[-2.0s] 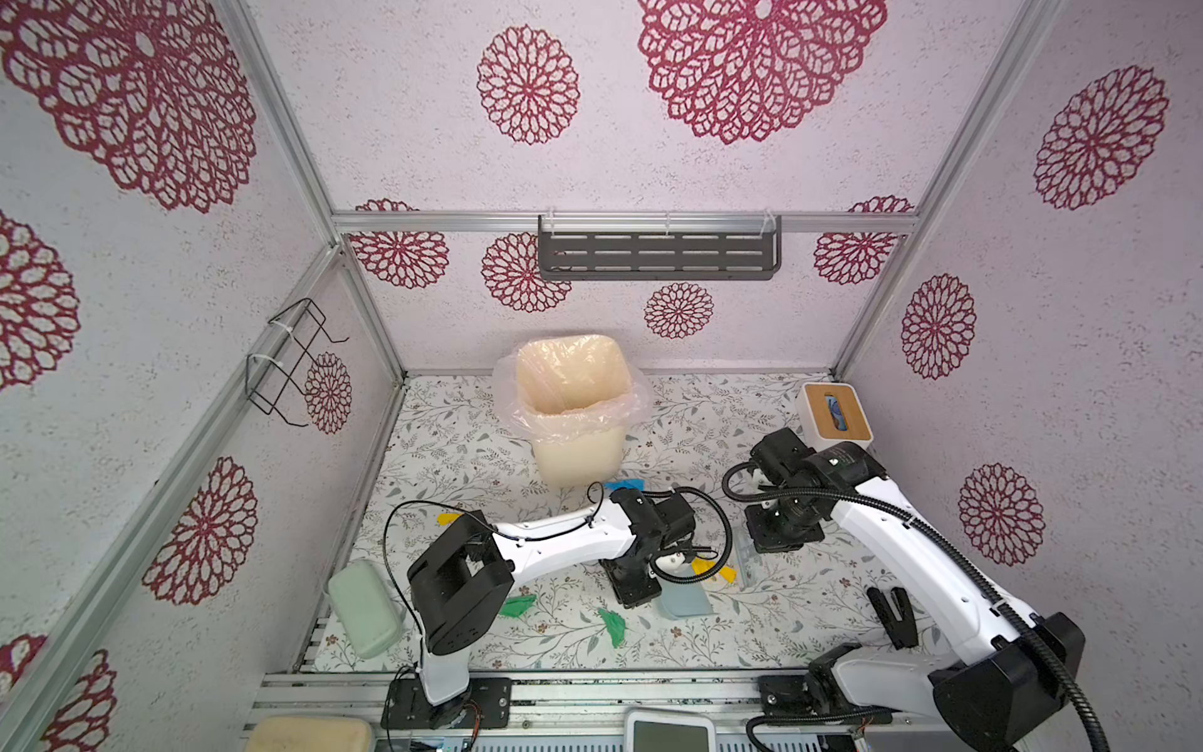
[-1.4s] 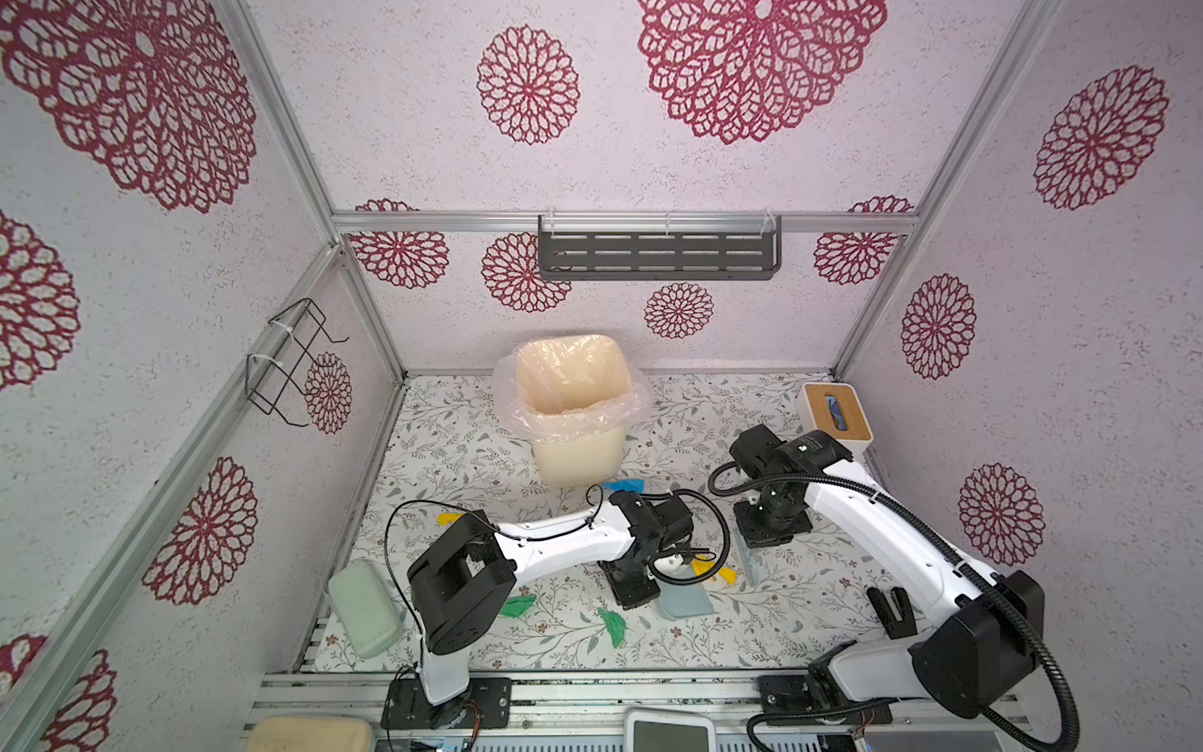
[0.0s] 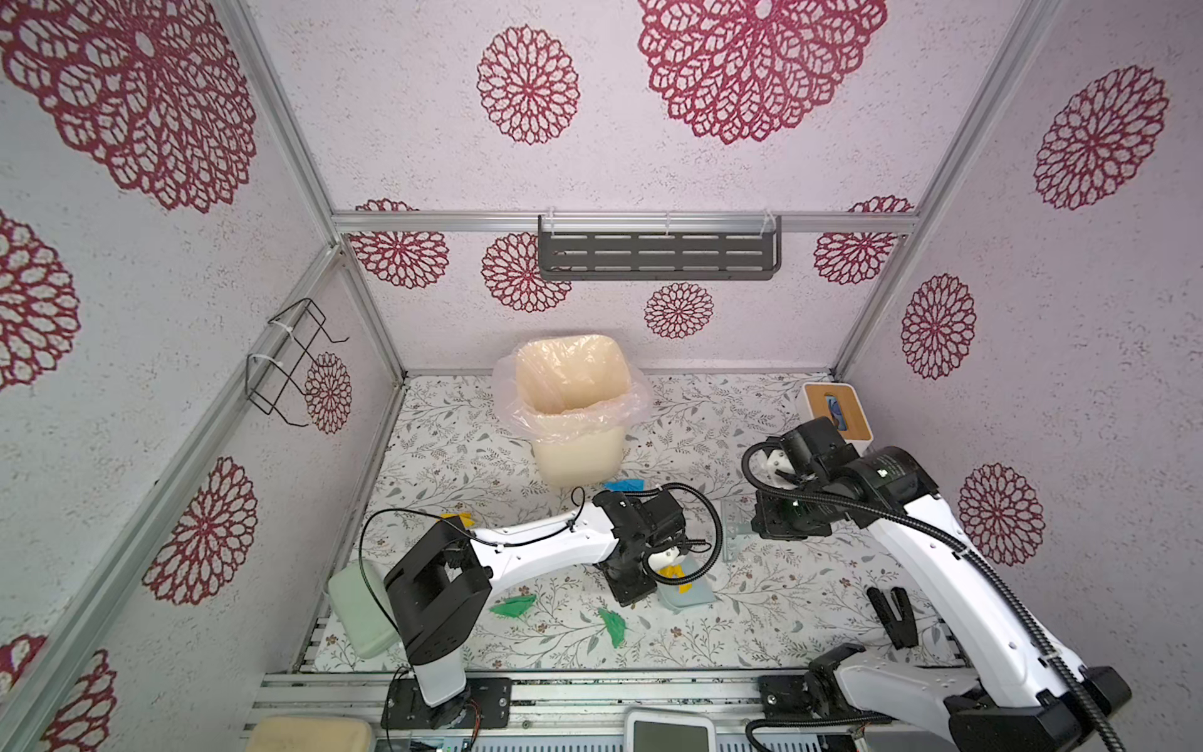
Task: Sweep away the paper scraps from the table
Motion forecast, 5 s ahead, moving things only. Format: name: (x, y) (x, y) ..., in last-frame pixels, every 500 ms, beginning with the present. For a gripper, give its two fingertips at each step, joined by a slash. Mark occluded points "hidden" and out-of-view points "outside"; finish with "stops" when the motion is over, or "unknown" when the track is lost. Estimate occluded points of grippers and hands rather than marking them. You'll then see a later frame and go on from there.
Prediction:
light blue dustpan: (680, 579) (679, 553) (647, 478) (574, 413) (545, 379) (538, 365) (553, 373) (567, 367) (564, 362) (565, 354) (582, 386)
yellow paper scrap: (677, 577) (677, 547) (641, 472) (568, 416) (541, 384) (533, 372) (550, 383) (579, 380) hidden hidden hidden
robot's left gripper: (628, 589)/(632, 597) (623, 567)/(628, 575) (591, 509)/(597, 516) (522, 455)/(531, 460) (481, 406)/(490, 410) (490, 395)/(498, 400) (494, 394)/(499, 401) (503, 373)/(505, 382) (498, 365)/(500, 374) (497, 361)/(502, 369) (524, 419)/(531, 427)

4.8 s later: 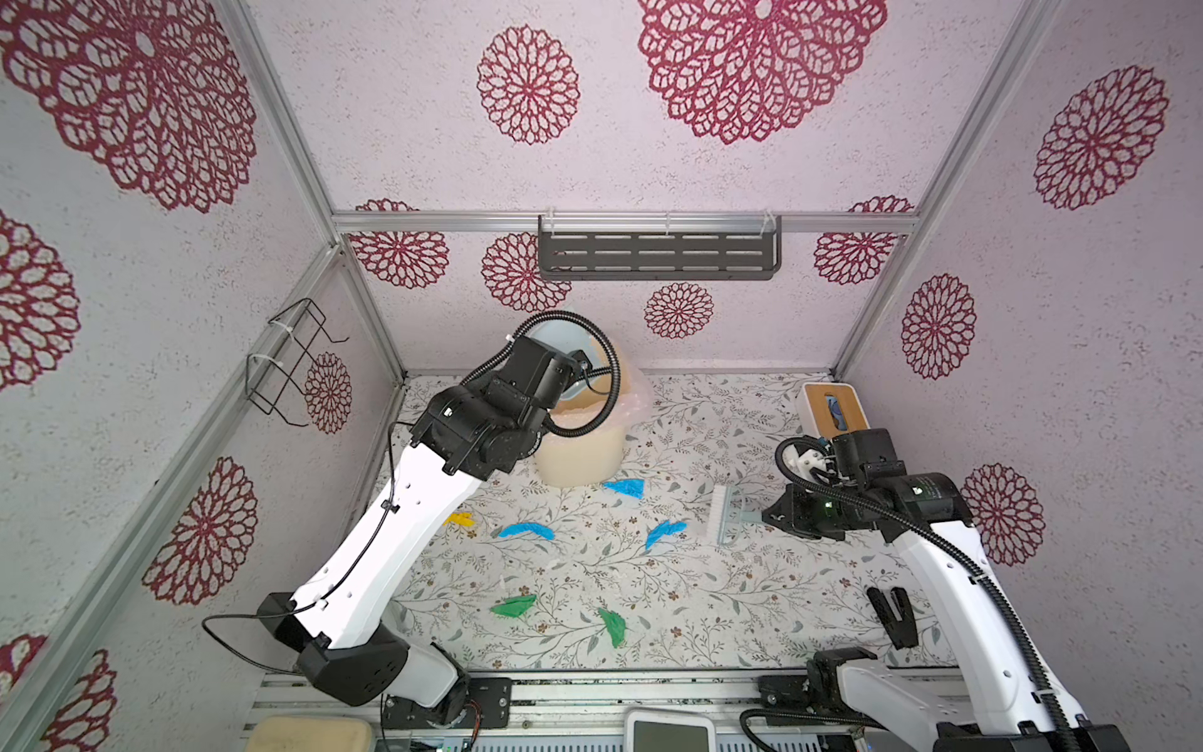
light blue dustpan: (566, 355) (605, 432) (622, 489) (639, 545) (639, 550) (639, 552) (639, 553) (638, 556) (637, 556) (636, 552) (636, 538)
pale blue hand brush: (735, 515) (741, 521) (733, 512) (726, 504) (718, 498) (709, 498) (697, 503) (673, 517) (670, 520) (688, 512) (711, 506)
narrow blue paper scrap: (664, 534) (664, 534) (664, 534) (664, 534) (664, 534) (664, 534) (662, 534) (648, 545) (640, 554) (638, 547) (639, 529)
robot's left gripper: (508, 389)/(515, 397) (550, 472)/(556, 480) (573, 554)/(579, 561) (586, 588)/(592, 594) (589, 592)/(595, 597) (587, 594)/(593, 599) (590, 593)/(596, 598) (589, 595)/(595, 601) (588, 596)/(595, 601) (588, 595)/(595, 600) (589, 578)/(596, 583)
robot's right gripper: (766, 517)/(769, 518) (768, 522)/(772, 523) (757, 519)/(761, 519) (739, 505)/(743, 504) (726, 497)/(730, 496) (719, 495)/(723, 494) (703, 494)/(707, 493) (679, 511)/(683, 509) (671, 521)/(675, 519) (683, 512)/(687, 511) (731, 501)/(735, 501)

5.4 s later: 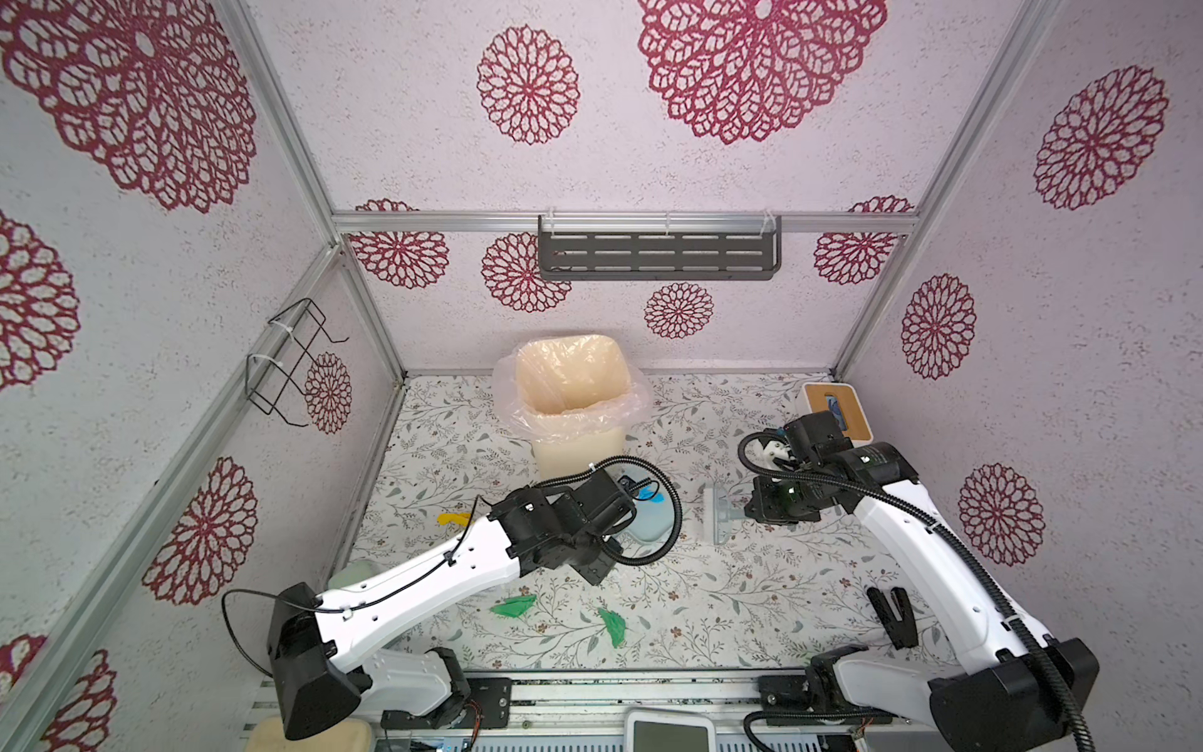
light blue dustpan: (641, 509) (632, 471) (569, 420) (525, 382) (524, 368) (544, 370) (558, 368) (561, 357) (557, 347) (563, 353) (582, 389)
pale blue hand brush: (726, 513) (728, 513) (730, 511) (731, 509) (731, 508) (730, 509) (728, 514) (727, 517) (724, 516) (700, 508) (658, 488)
narrow blue paper scrap: (645, 496) (626, 459) (564, 420) (523, 387) (523, 375) (542, 380) (564, 379) (576, 369) (573, 367) hidden hidden
robot's left gripper: (598, 548)/(605, 553) (588, 515)/(595, 521) (527, 459)/(537, 464) (477, 433)/(487, 436) (476, 399)/(485, 403) (496, 397)/(502, 404) (494, 385)/(497, 393) (488, 356)/(490, 364) (487, 352)/(489, 361) (508, 372)/(514, 380) (531, 447)/(539, 454)
robot's right gripper: (748, 512)/(752, 512) (752, 509)/(756, 510) (758, 511)/(761, 511) (760, 510)/(764, 510) (760, 509)/(764, 510) (760, 511)/(764, 512) (758, 514)/(762, 514) (758, 518)/(761, 518) (756, 519)/(760, 520) (736, 518)/(739, 519) (686, 490)/(689, 491)

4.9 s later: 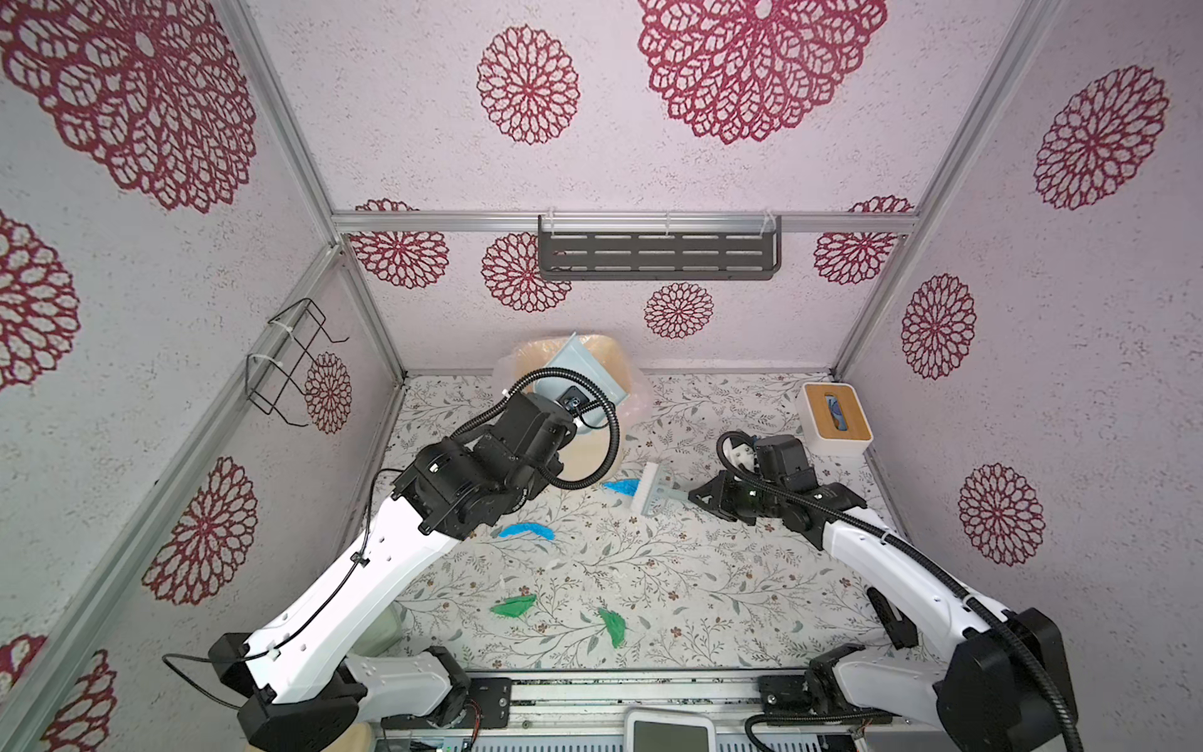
light blue dustpan: (581, 382) (586, 412) (587, 422) (595, 439) (617, 475) (629, 509) (645, 540) (660, 557) (668, 563) stops
pale blue hand brush: (662, 493) (648, 478) (653, 493) (681, 510) (672, 519) (708, 522) (750, 511) (758, 515) (753, 517) (742, 524) (718, 528)
triangular blue paper scrap: (624, 487) (629, 488) (641, 500) (665, 522) (673, 528) (692, 538) (712, 543) (712, 543) (712, 543) (710, 544) (701, 545)
robot's left gripper: (526, 435)/(534, 441) (534, 463)/(542, 469) (535, 472)/(543, 478) (545, 485)/(552, 491) (569, 513)/(576, 520) (579, 546)/(585, 552) (599, 569)/(605, 575) (610, 583)/(615, 590) (619, 579)/(624, 586) stops
robot's right gripper: (691, 496)/(694, 497) (670, 480)/(672, 482) (677, 504)/(679, 506) (710, 522)/(713, 524) (692, 516)/(695, 517) (741, 531)/(744, 533) (771, 516)/(775, 516) (776, 520)/(780, 521) (768, 513)/(772, 513) (754, 519)/(759, 519) (730, 522)/(733, 521)

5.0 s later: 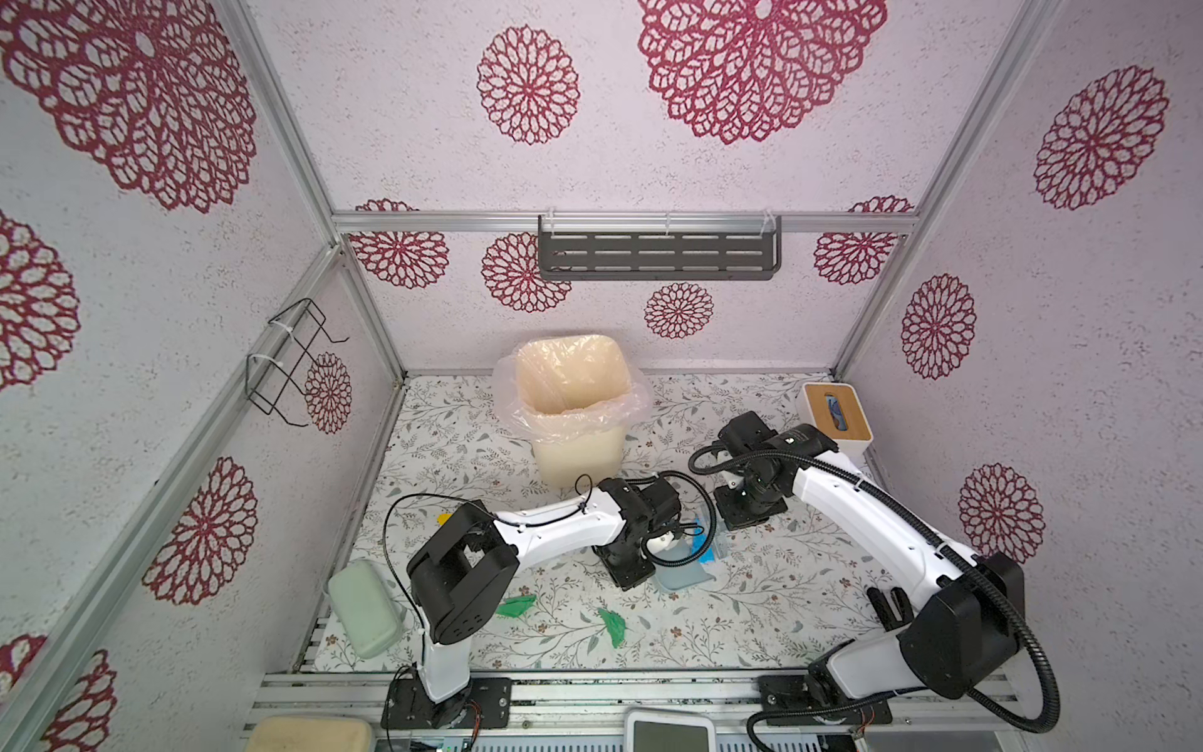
light blue dustpan: (677, 562) (677, 562) (676, 559) (670, 537) (655, 491) (581, 420) (525, 377) (526, 371) (543, 370) (562, 363) (560, 365)
triangular blue paper scrap: (701, 545) (672, 559) (671, 557) (667, 535) (650, 493) (578, 425) (523, 381) (523, 378) (543, 380) (577, 372) (586, 389)
robot's left gripper: (625, 577)/(629, 584) (624, 577)/(628, 584) (626, 574)/(630, 581) (621, 556)/(626, 563) (601, 519)/(607, 526) (536, 468)/(545, 473) (466, 416)/(475, 419) (474, 406)/(482, 411) (488, 388)/(493, 395) (497, 368)/(499, 376) (494, 362)/(495, 370)
robot's right gripper: (730, 522)/(733, 521) (708, 532)/(712, 531) (737, 520)/(741, 519) (752, 512)/(756, 512) (751, 512)/(755, 512) (754, 509)/(758, 510) (758, 508)/(762, 509) (760, 511)/(763, 512) stops

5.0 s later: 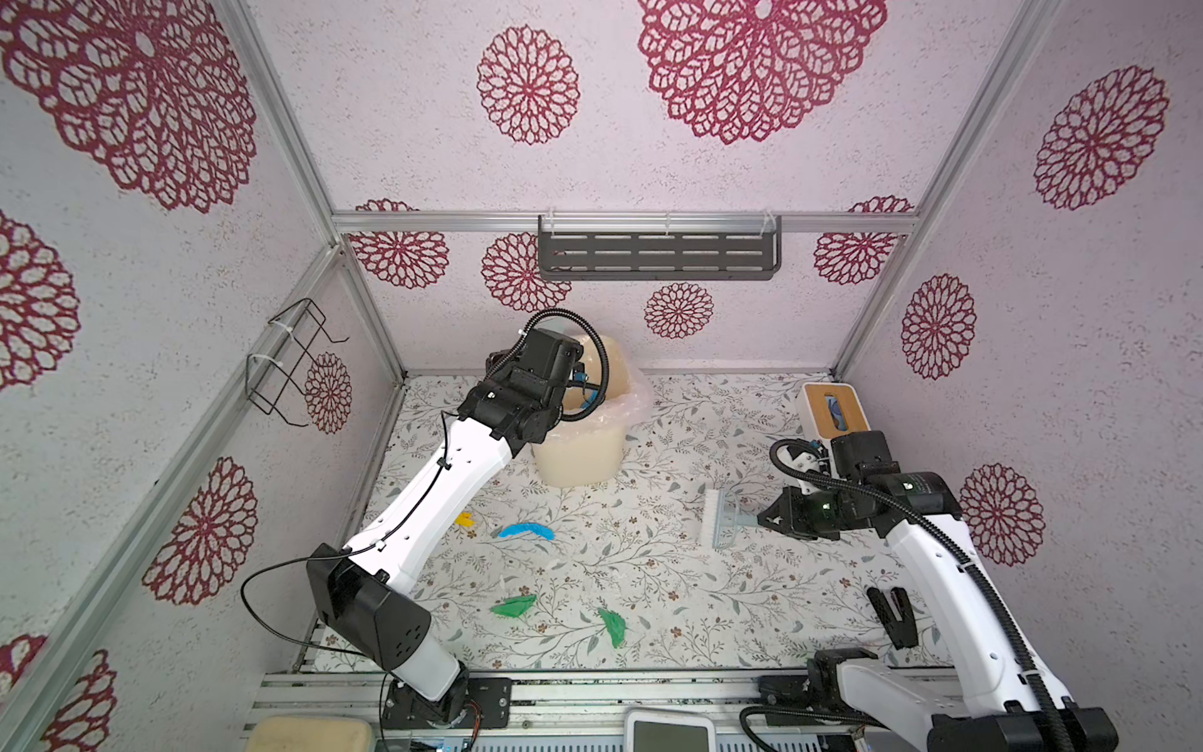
light blue dustpan: (560, 365) (546, 344) (561, 353) (580, 375) (581, 387) (609, 438) (612, 501) (621, 550) (637, 587) (650, 596) (656, 600)
pale blue hand brush: (727, 519) (712, 528) (656, 570) (620, 602) (639, 600) (688, 562) (705, 554) (718, 547) (720, 540) (720, 530) (714, 540)
green paper scrap: (613, 624) (613, 624) (613, 624) (620, 622) (637, 617) (686, 579) stops
robot's left gripper: (494, 362)/(495, 370) (490, 367)/(493, 375) (520, 406)/(528, 412) (528, 432)/(537, 438) (532, 442)/(540, 448) (556, 485)/(563, 492) (570, 542)/(578, 548) (584, 594)/(591, 599) (584, 624)/(591, 629) (598, 625)/(605, 632) (601, 627)/(607, 634)
robot's right gripper: (761, 521)/(764, 521) (754, 528)/(757, 529) (688, 556)/(690, 555) (636, 596)/(639, 594) (664, 588)/(667, 586) (709, 557)/(713, 556) (725, 543)/(728, 542) (746, 542)/(750, 541) (737, 536)/(741, 535) (735, 525)/(739, 524) (728, 529)/(731, 527)

